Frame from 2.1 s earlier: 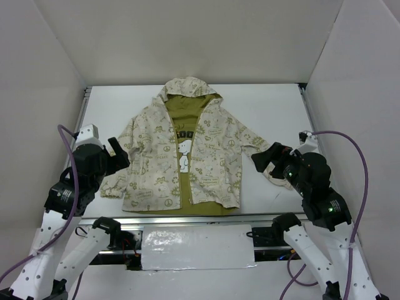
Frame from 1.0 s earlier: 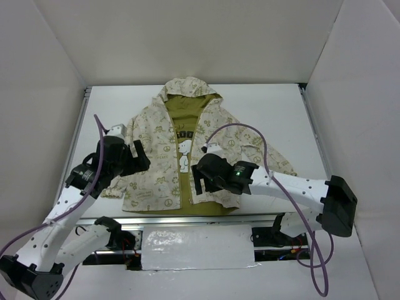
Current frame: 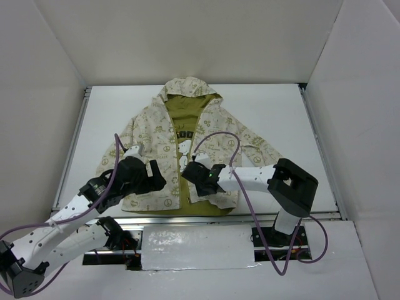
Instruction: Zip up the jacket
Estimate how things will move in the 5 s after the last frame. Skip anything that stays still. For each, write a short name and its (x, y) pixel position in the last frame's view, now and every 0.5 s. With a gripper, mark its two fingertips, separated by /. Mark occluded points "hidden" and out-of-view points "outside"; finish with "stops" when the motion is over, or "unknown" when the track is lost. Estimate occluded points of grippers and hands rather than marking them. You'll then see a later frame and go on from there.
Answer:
robot's left gripper: (146, 184)/(165, 181) (169, 180)/(184, 180) (183, 173)/(194, 175) (192, 176)/(200, 179) (198, 178)/(198, 178) (195, 181)/(195, 181) (200, 168)/(200, 168) (189, 180)/(189, 180) (190, 194)/(190, 194) (192, 193)/(192, 193) (194, 193)/(194, 193)
robot's right gripper: (204, 190)/(204, 190) (201, 180)/(201, 180) (204, 185)/(204, 185) (204, 184)/(204, 184) (204, 182)/(204, 182) (204, 184)/(216, 179) (197, 201)/(206, 192) (187, 200)/(196, 191) (191, 202)/(199, 194) (191, 212)/(195, 204) (193, 207)/(194, 203)

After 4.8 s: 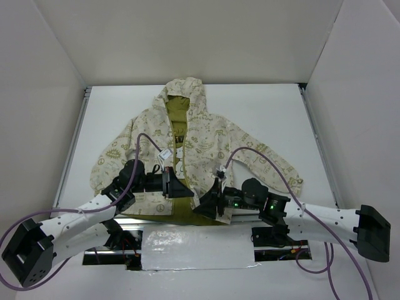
robot's left gripper: (194, 193)/(194, 193) (194, 193)/(194, 193) (194, 192)/(194, 192) (194, 191)/(194, 191) (166, 180)/(180, 179) (156, 204)/(170, 204) (160, 207)/(172, 208) (161, 206)/(171, 207) (162, 207)/(171, 208) (168, 206)/(172, 207) (168, 205)/(168, 205)
robot's right gripper: (193, 210)/(195, 203) (193, 204)/(194, 204) (192, 206)/(193, 205) (193, 204)/(193, 204) (198, 197)/(198, 197) (201, 193)/(201, 193) (206, 193)/(206, 193) stops

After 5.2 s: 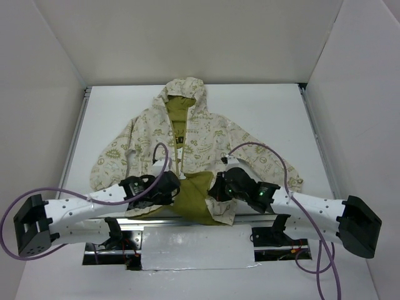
robot's left gripper: (168, 197)/(171, 197) (163, 201)/(172, 201) (162, 210)/(173, 211) (164, 211)/(175, 211) (170, 208)/(174, 209) (172, 205)/(172, 205) (168, 192)/(168, 192) (146, 173)/(147, 173) (145, 172)/(148, 172) (157, 181)/(165, 181) (178, 204)/(186, 203)
robot's right gripper: (209, 193)/(209, 193) (208, 192)/(208, 192) (209, 193)/(209, 193) (208, 193)/(208, 193) (208, 193)/(208, 193) (208, 193)/(208, 193) (210, 191)/(210, 191) (220, 183)/(220, 183) (244, 154)/(244, 154) (245, 148)/(245, 148) (246, 151)/(246, 151)

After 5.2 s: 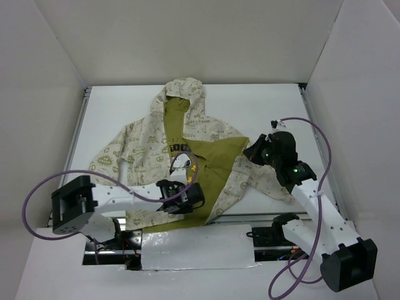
cream printed hooded jacket with olive lining: (183, 161) (182, 153) (179, 147) (177, 151) (177, 152) (177, 152) (177, 152) (177, 152) (177, 152) (176, 151) (173, 151)
robot's left gripper: (178, 208)/(188, 207) (176, 175)/(181, 173) (167, 176)/(177, 175) (167, 186)/(177, 186) (164, 191)/(172, 191) (165, 196)/(172, 195) (168, 196)/(173, 195) (172, 195)/(172, 195) (169, 189)/(169, 189) (162, 175)/(162, 175) (167, 170)/(167, 170)
robot's right gripper: (244, 152)/(244, 152) (234, 148)/(234, 148) (234, 125)/(234, 125) (230, 133)/(230, 133) (230, 138)/(230, 138) (230, 138)/(230, 138) (230, 138)/(230, 138) (230, 139)/(230, 139) (229, 139)/(229, 139) (227, 142)/(227, 142) (185, 173)/(185, 173)

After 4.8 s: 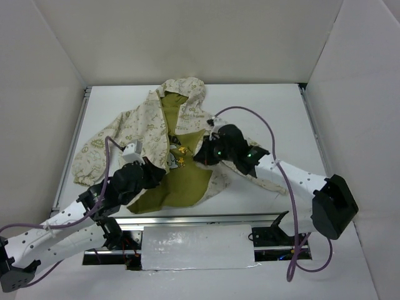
robot's left gripper: (165, 170)/(165, 170) (167, 170)/(167, 170) (168, 172)/(168, 172) (168, 171)/(168, 171) (168, 171)/(168, 171) (168, 172)/(168, 172) (168, 172)/(168, 172) (167, 171)/(167, 171) (167, 171)/(167, 171) (168, 172)/(168, 172) (172, 174)/(172, 174)
robot's right gripper: (195, 158)/(195, 158) (180, 173)/(180, 173) (177, 176)/(177, 176) (175, 180)/(175, 180) (176, 178)/(176, 178) (176, 176)/(176, 176) (176, 176)/(176, 176) (175, 178)/(175, 178) (174, 174)/(174, 174) (174, 174)/(174, 174) (177, 173)/(177, 173)

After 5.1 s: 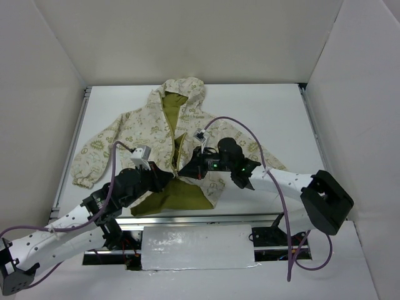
robot's left gripper: (173, 174)/(173, 174) (177, 177)/(177, 177) (183, 183)/(183, 183) (174, 178)/(180, 181) (163, 172)/(174, 172) (169, 169)/(178, 169) (175, 170)/(179, 171) (176, 171)/(176, 171) (178, 176)/(178, 176) (181, 181)/(181, 181) (182, 181)/(182, 181)
robot's right gripper: (178, 173)/(178, 173) (181, 173)/(181, 173) (180, 166)/(180, 166) (181, 167)/(181, 167) (182, 169)/(182, 169) (182, 170)/(182, 170) (181, 170)/(181, 170) (181, 170)/(181, 170) (183, 170)/(184, 169) (189, 168)/(197, 165) (187, 197)/(194, 194)

